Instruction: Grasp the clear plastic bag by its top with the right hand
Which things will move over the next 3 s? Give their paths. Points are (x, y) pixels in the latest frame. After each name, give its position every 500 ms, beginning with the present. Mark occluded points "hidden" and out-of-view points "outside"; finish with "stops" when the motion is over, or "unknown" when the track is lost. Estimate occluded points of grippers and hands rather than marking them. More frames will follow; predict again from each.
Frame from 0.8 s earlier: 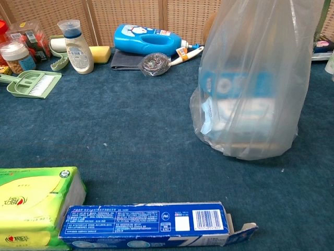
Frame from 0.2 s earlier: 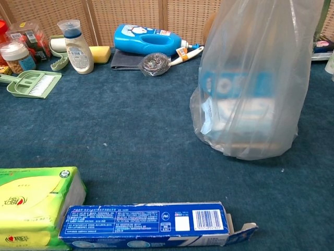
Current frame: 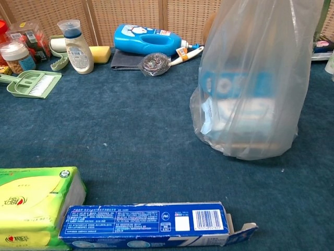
clear plastic bag with packages inside: (255, 78) (255, 78) (256, 78) (253, 77) (244, 76) (223, 68) (252, 48)

